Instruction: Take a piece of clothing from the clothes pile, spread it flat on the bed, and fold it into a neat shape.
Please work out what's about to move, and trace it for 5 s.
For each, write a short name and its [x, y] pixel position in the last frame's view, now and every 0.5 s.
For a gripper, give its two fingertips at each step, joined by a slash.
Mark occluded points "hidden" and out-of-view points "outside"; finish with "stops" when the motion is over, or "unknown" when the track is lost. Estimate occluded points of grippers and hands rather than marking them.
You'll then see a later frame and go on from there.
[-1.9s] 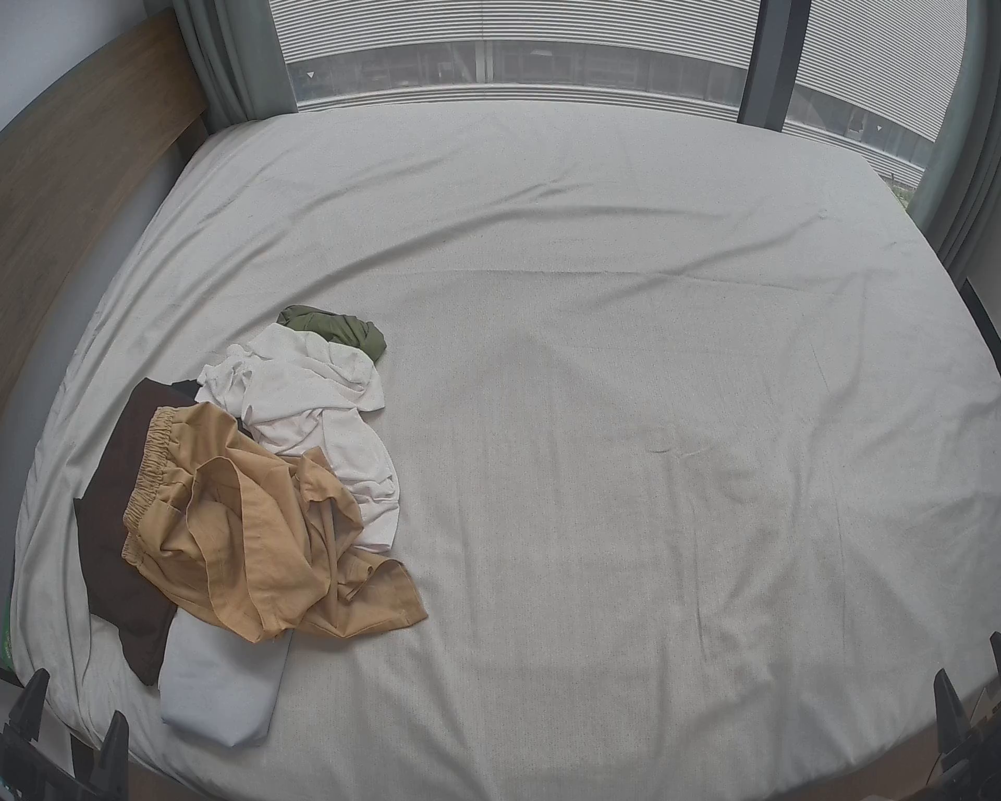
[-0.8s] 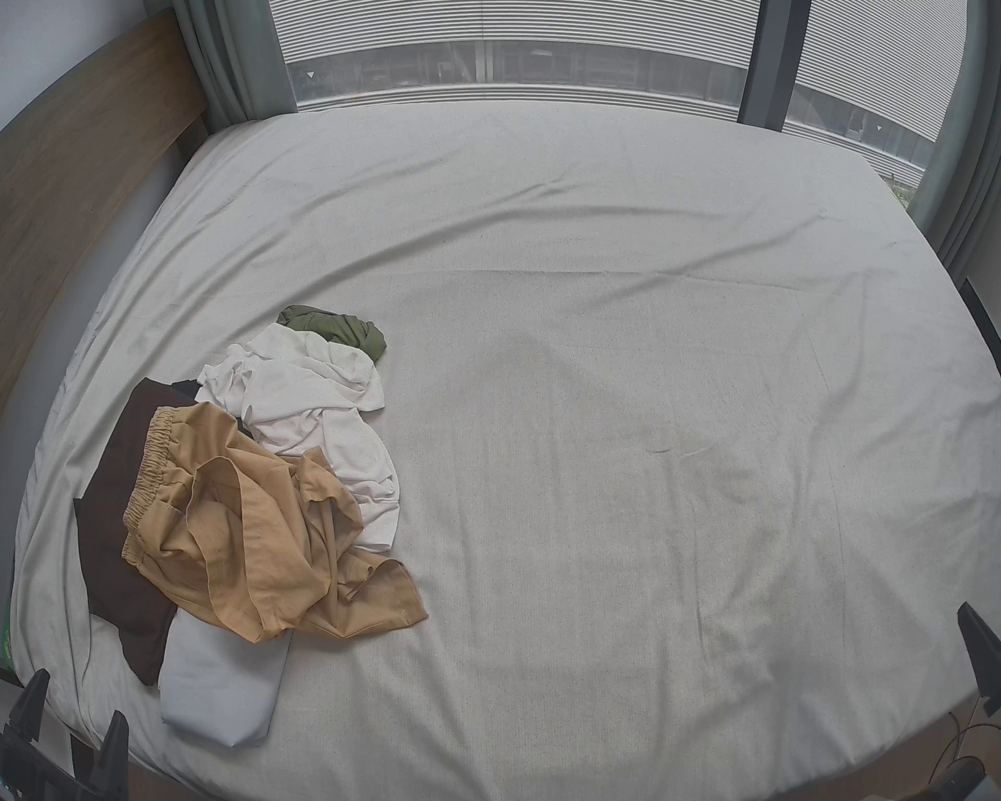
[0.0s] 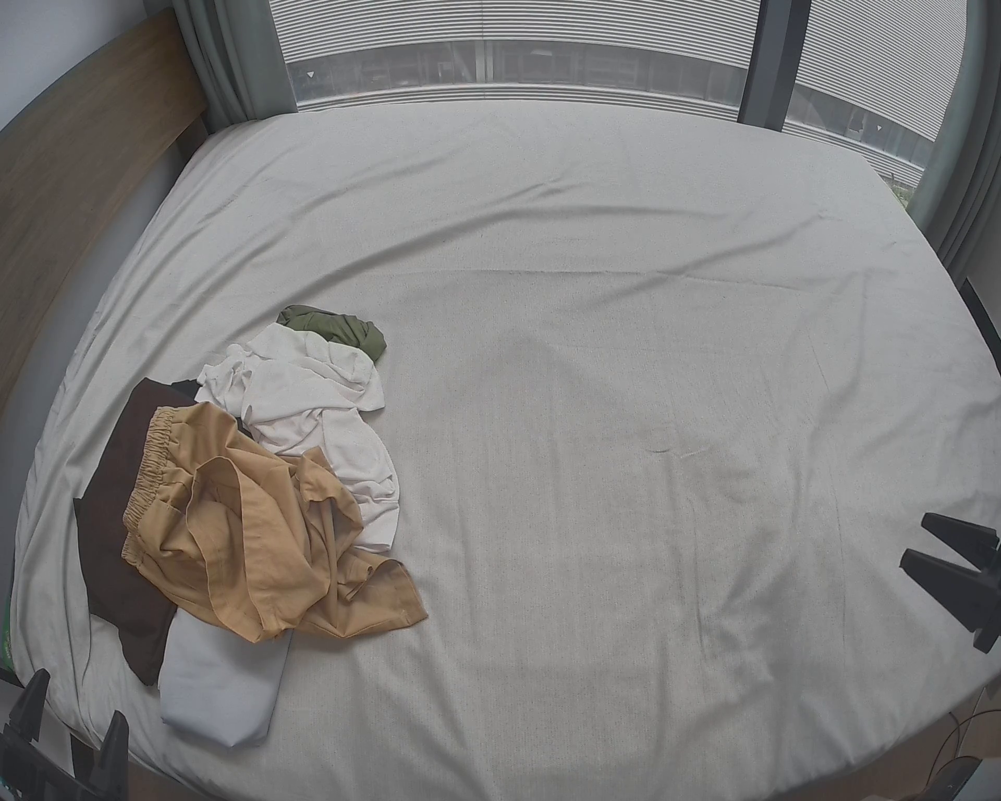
robot's right gripper: [908, 543]/[925, 507] [818, 499]/[839, 469] [687, 530]/[730, 497] [576, 558]/[636, 525] [484, 565]/[557, 540] [430, 595]/[504, 571] [400, 624]/[472, 601] [375, 625]/[444, 604] [363, 617]/[432, 600] [349, 617]/[418, 601] [371, 614]/[387, 610]

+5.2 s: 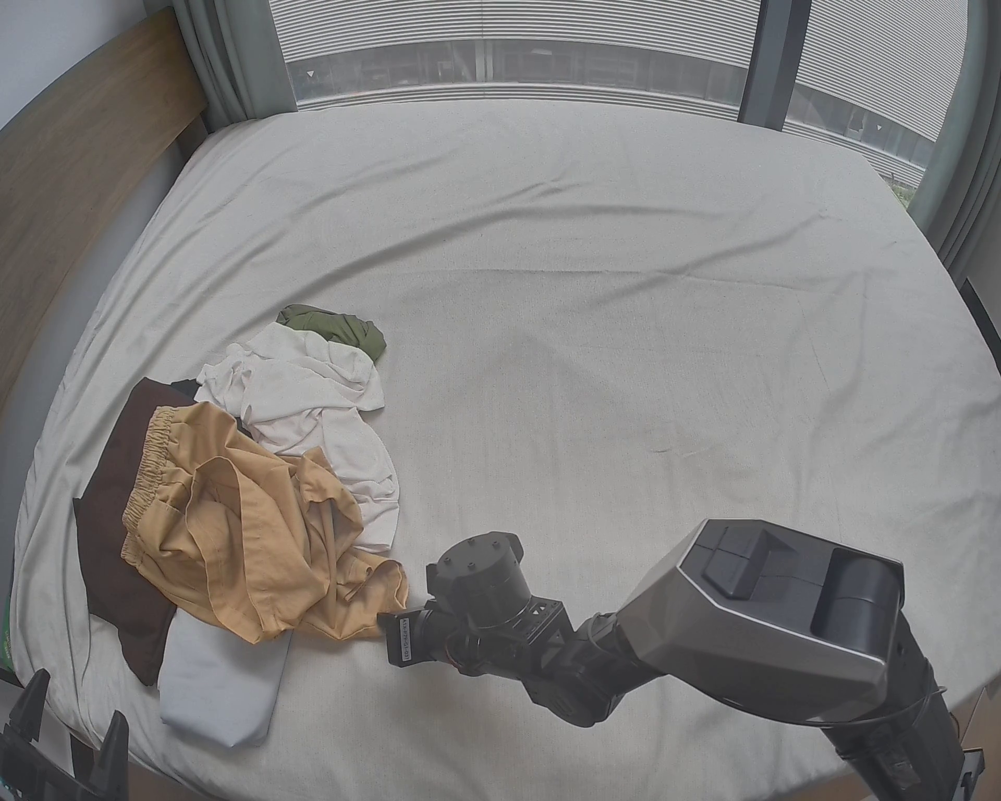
tan drawstring shorts: [258, 535] [260, 538] [267, 543] [279, 545] [291, 546] [309, 549] [330, 552] [355, 557] [384, 567] [414, 578] [448, 590]
robot's right gripper: [379, 610]/[383, 610] [397, 618]/[401, 618] [424, 621]/[428, 620] [453, 610]/[457, 610] [493, 599]/[497, 598] [514, 601]/[518, 600] [538, 599]/[543, 598] [568, 597]/[572, 597] [611, 600]/[614, 599] [643, 611]/[646, 611] [680, 628]/[683, 627]

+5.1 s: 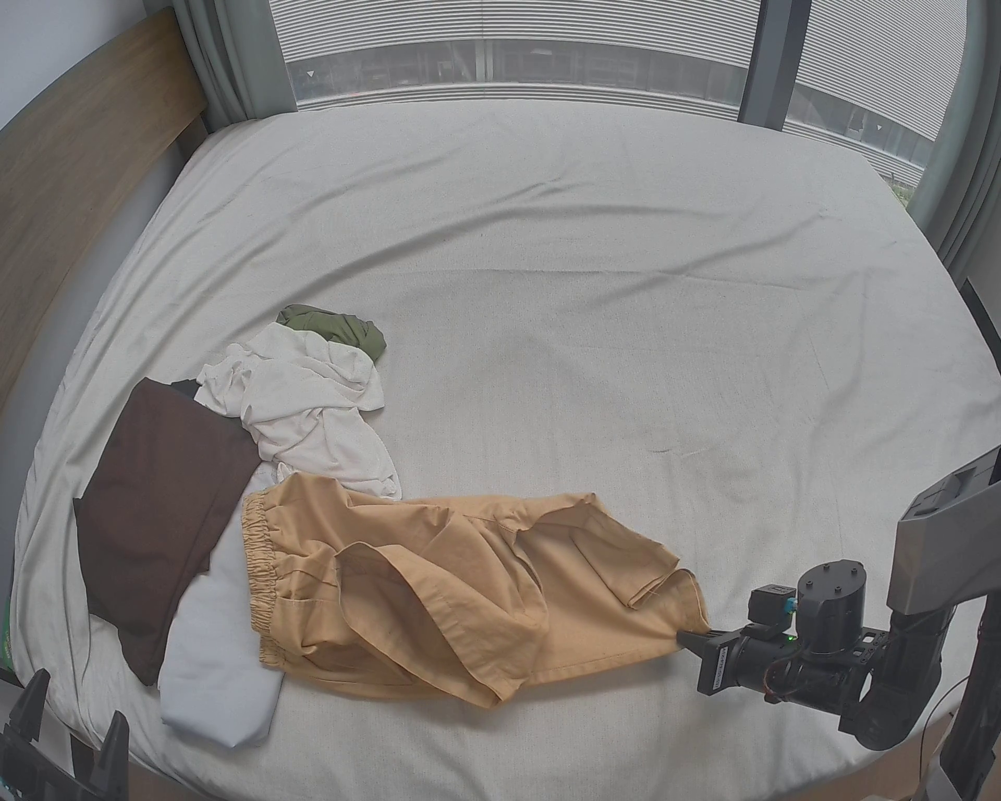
tan drawstring shorts: [455, 593] [482, 602] [493, 605] [517, 613] [538, 621] [555, 627] [568, 631] stops
robot's right gripper: [683, 632]/[687, 630] [709, 639]/[712, 639] [720, 637]/[724, 636] [745, 640]/[748, 639] [760, 651]/[764, 650] [774, 655]/[777, 654] [789, 663]/[793, 662] [775, 670]/[807, 664] [762, 646]/[820, 629] [731, 631]/[783, 594] [694, 623]/[744, 571]

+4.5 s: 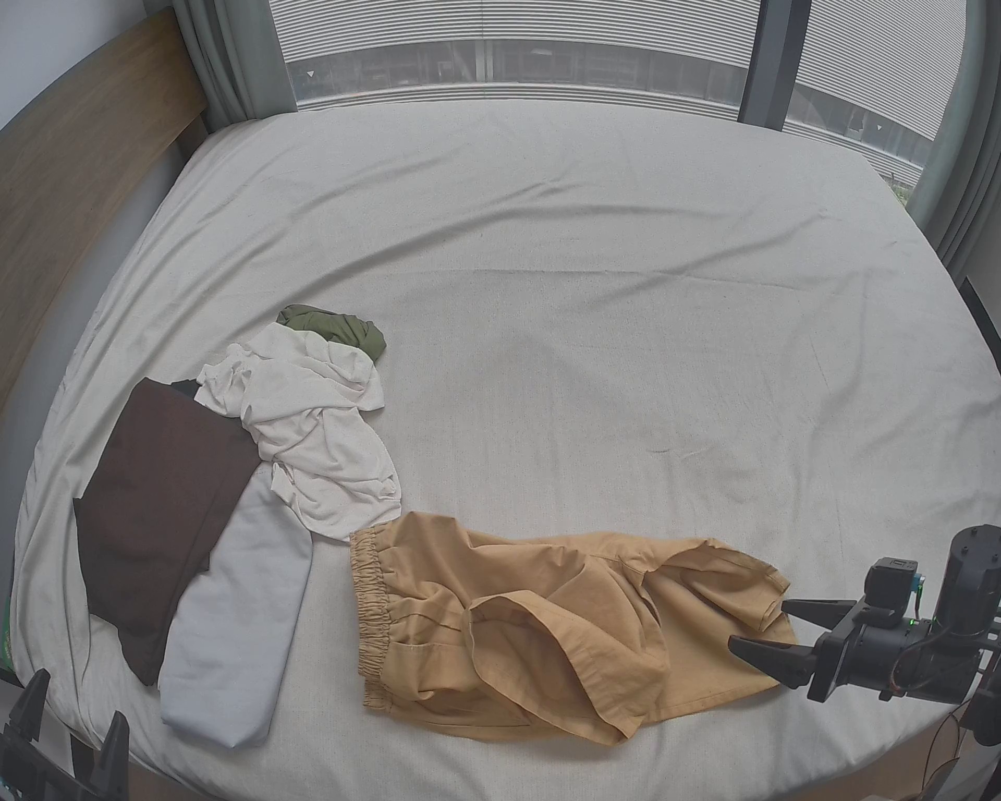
robot's left gripper: [47, 670]/[118, 713] [47, 670]/[119, 713] [47, 669]/[119, 714] outside [102, 426]/[119, 465] [188, 446]/[233, 468] [249, 495]/[307, 514] [277, 548]/[337, 563] [304, 570]/[364, 586] [324, 603]/[384, 619] [356, 606]/[416, 627]
robot's right gripper: [731, 631]/[783, 594] [694, 623]/[744, 571] [643, 677]/[696, 609] [640, 681]/[693, 615] [653, 667]/[703, 607] [671, 650]/[719, 595] [677, 646]/[723, 593] stops

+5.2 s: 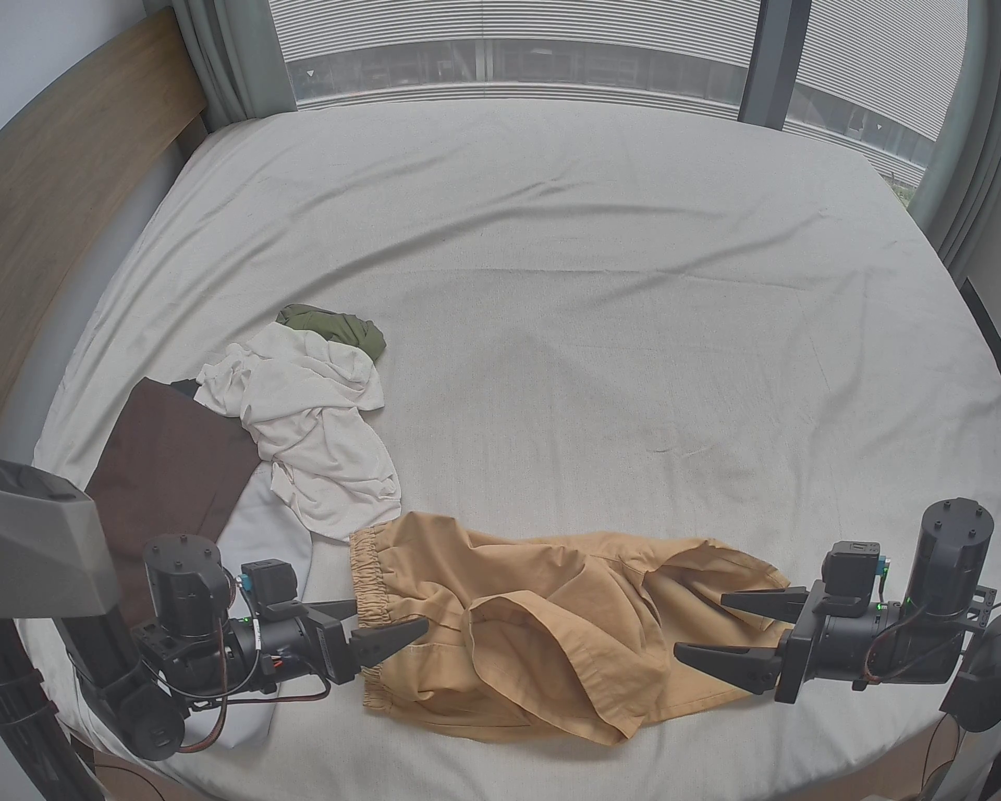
tan drawstring shorts: [569, 632] [569, 632] [569, 632] [570, 632] [571, 632] [571, 632] [572, 631] [572, 630] [567, 621] [561, 609] [554, 592]
robot's left gripper: [368, 603]/[427, 622] [388, 627]/[446, 645] [390, 620]/[449, 637] [415, 622]/[418, 623] [425, 614]/[428, 615] [447, 603]/[450, 604] [457, 601]/[461, 603] [457, 587]/[461, 588] [452, 526]/[455, 528] [445, 465]/[448, 465] [439, 417]/[442, 418]
robot's right gripper: [679, 642]/[726, 593] [679, 642]/[726, 593] [678, 643]/[725, 594] [679, 643]/[726, 594] [681, 640]/[727, 591] [681, 637]/[728, 589] [650, 634]/[697, 580] [576, 666]/[626, 605] [564, 637]/[616, 584] [672, 533]/[715, 504] [730, 484]/[769, 468]

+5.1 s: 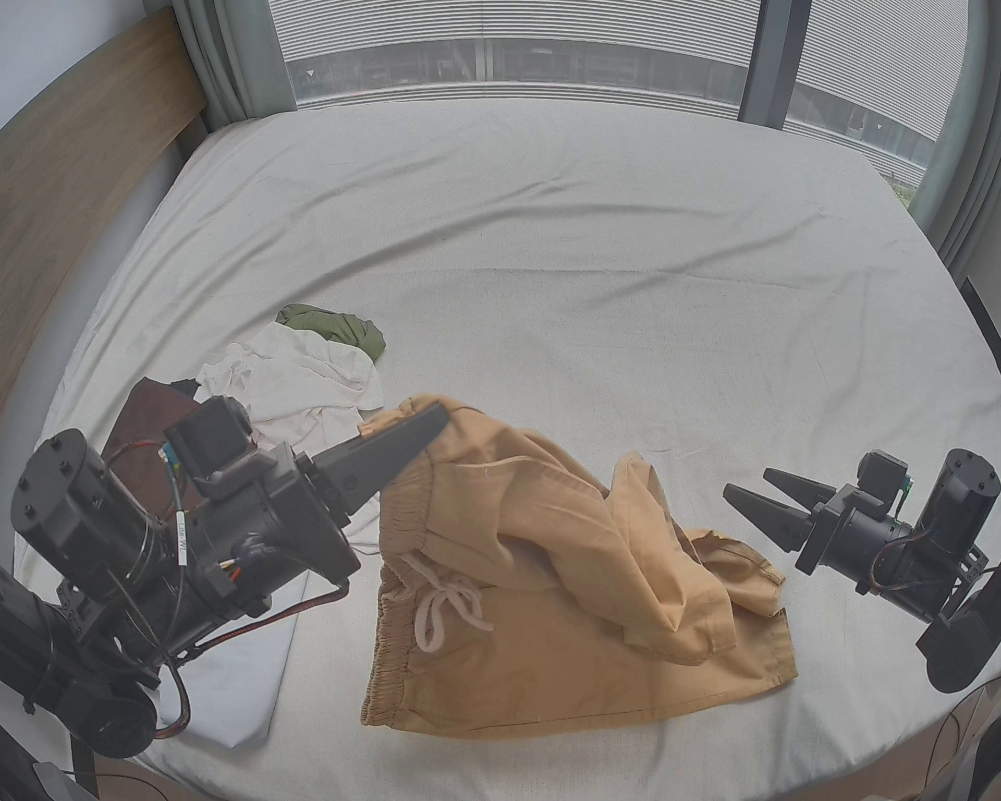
tan drawstring shorts: [552, 588] [526, 546] [522, 536] [516, 543] [515, 549] [513, 550] stops
robot's left gripper: [436, 401]/[439, 401] [434, 358]/[437, 358] [415, 320]/[418, 319] [407, 339]/[410, 338] [409, 358]/[412, 357] [411, 361]/[414, 361] [408, 369]/[411, 369] stops
robot's right gripper: [731, 484]/[770, 468] [729, 488]/[768, 471] [720, 496]/[759, 479] [702, 478]/[738, 469] [666, 514]/[703, 512] [643, 562]/[675, 556] [670, 585]/[672, 584] [682, 653]/[684, 651] [668, 672]/[692, 655] [680, 577]/[712, 557] [646, 550]/[680, 536]

